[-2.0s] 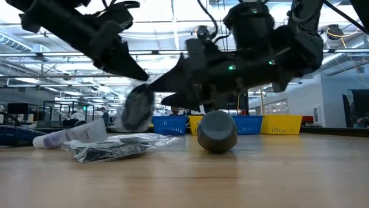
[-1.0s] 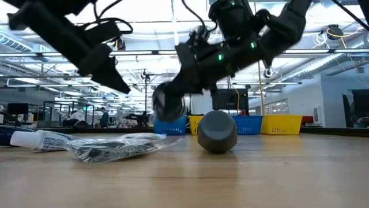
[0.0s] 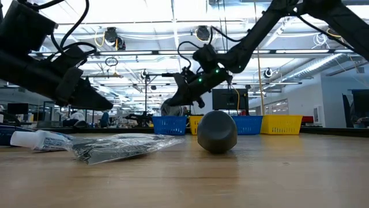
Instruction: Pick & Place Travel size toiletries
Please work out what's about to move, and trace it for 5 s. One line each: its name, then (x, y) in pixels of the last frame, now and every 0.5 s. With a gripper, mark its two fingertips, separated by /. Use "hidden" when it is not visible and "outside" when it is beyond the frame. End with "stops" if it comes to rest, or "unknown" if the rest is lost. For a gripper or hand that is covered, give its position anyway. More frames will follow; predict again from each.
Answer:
robot's right gripper: (171, 104)/(172, 104) (170, 106)/(171, 107) (169, 105)/(172, 108) (167, 101)/(173, 105) (165, 99)/(168, 102) (166, 100)/(170, 102) (168, 92)/(176, 94) (186, 105)/(189, 104) (188, 108)/(188, 108) (180, 113)/(180, 113) (161, 92)/(161, 92)

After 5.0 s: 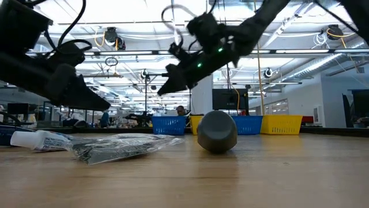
white toothpaste tube: (47, 140) (47, 140) (51, 139) (58, 135) (65, 132) (133, 115) (174, 107) (183, 100) (184, 103) (185, 105) hidden
robot's left gripper: (108, 108)/(110, 105) (107, 91)/(97, 89) (53, 109)/(35, 95) (44, 146)/(30, 144) (48, 134)/(45, 134) (129, 107)/(128, 105) (165, 95)/(165, 93) (174, 91)/(175, 89) (173, 93)/(174, 90) (157, 114)/(161, 108) (134, 117)/(142, 115)
robot's right gripper: (161, 92)/(161, 92) (201, 69)/(201, 69) (221, 81)/(221, 81) (221, 81)/(221, 81) (208, 86)/(208, 86) (199, 92)/(198, 90) (202, 119)/(202, 107) (184, 108)/(189, 96) (185, 107)/(186, 104) (201, 112)/(201, 111) (229, 92)/(230, 92)

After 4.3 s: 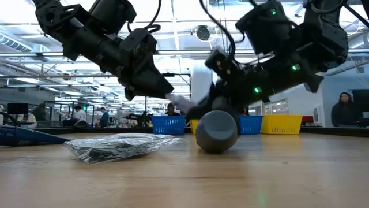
dark blue tube: (26, 136) (26, 136) (26, 136) (26, 136) (26, 136) (26, 136) (26, 136) (26, 136) (26, 136) (45, 129) (94, 111)
robot's left gripper: (171, 96)/(172, 91) (142, 119)/(150, 118) (129, 116)/(137, 116) (129, 117)/(136, 118) (129, 117)/(136, 118) (128, 118)/(135, 119) (128, 118)/(134, 119) (125, 114)/(126, 118) (52, 114)/(46, 114) (22, 145)/(18, 143) (59, 133)/(57, 132)
robot's right gripper: (191, 117)/(191, 115) (223, 91)/(224, 91) (234, 106)/(235, 106) (236, 120)/(237, 120) (234, 120)/(239, 120) (220, 91)/(224, 92) (199, 63)/(200, 66) (190, 83)/(192, 87) (185, 97)/(190, 104) stops

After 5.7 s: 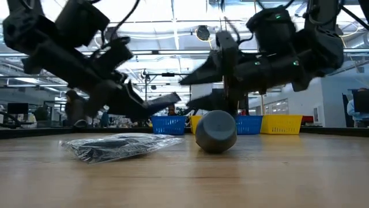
dark blue tube: (155, 106) (171, 109) (175, 114) (216, 101) (249, 91) hidden hidden hidden hidden hidden hidden
coiled black cable in clear bag: (144, 138) (144, 138) (144, 138) (149, 138) (153, 138) stops
robot's left gripper: (151, 110)/(151, 114) (167, 113)/(166, 119) (167, 112)/(167, 119) (137, 123)/(141, 134) (128, 121)/(134, 129) (129, 121)/(134, 129) (129, 121)/(134, 129) (129, 122)/(134, 129) (129, 122)/(134, 129) (131, 121)/(136, 127) (132, 120)/(137, 126)
robot's right gripper: (182, 84)/(188, 104) (180, 96)/(185, 106) (187, 110)/(187, 111) (218, 94)/(218, 94) (267, 82)/(267, 82) (281, 100)/(281, 100) (279, 111)/(280, 111) (276, 103)/(281, 101) (238, 83)/(242, 84) (217, 75)/(217, 82) (200, 64)/(203, 88)

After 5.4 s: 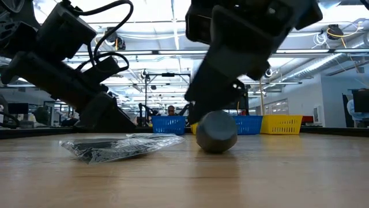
gray travel bottle: (217, 132) (235, 132) (252, 133) (239, 121) (206, 101) (217, 102) (213, 106) (212, 113) (212, 118) stops
robot's right gripper: (192, 93)/(193, 116) (234, 74)/(232, 91) (245, 125)/(254, 123) (253, 139)/(259, 136) (195, 105)/(205, 104) (204, 105)/(213, 105) (200, 108)/(209, 109) (204, 116)/(214, 116) (206, 119)/(216, 118) (204, 118)/(216, 117) (202, 103)/(212, 103)

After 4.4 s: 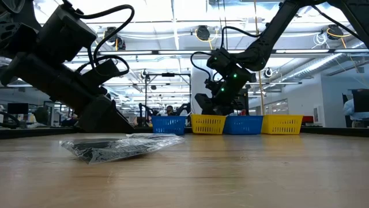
coiled black cable in clear bag: (153, 138) (153, 138) (153, 138) (153, 138) (153, 138) (154, 137) (161, 134) (164, 124) (168, 110) (170, 111) (177, 117)
robot's left gripper: (129, 123)/(134, 130) (129, 123)/(134, 131) (129, 123)/(134, 130) (127, 126)/(131, 133) (128, 129)/(132, 135) (143, 128)/(150, 125) (142, 138)/(144, 135) (154, 116)/(154, 115) (156, 99)/(156, 99) (157, 95)/(157, 95) (167, 99)/(168, 93)
robot's right gripper: (205, 118)/(216, 118) (200, 103)/(212, 103) (211, 110)/(212, 110) (193, 91)/(194, 91) (198, 95)/(199, 95) (200, 112)/(206, 115) (199, 109)/(205, 113) (199, 112)/(206, 119) (189, 96)/(195, 105) (175, 111)/(176, 113) (185, 118)/(186, 118)

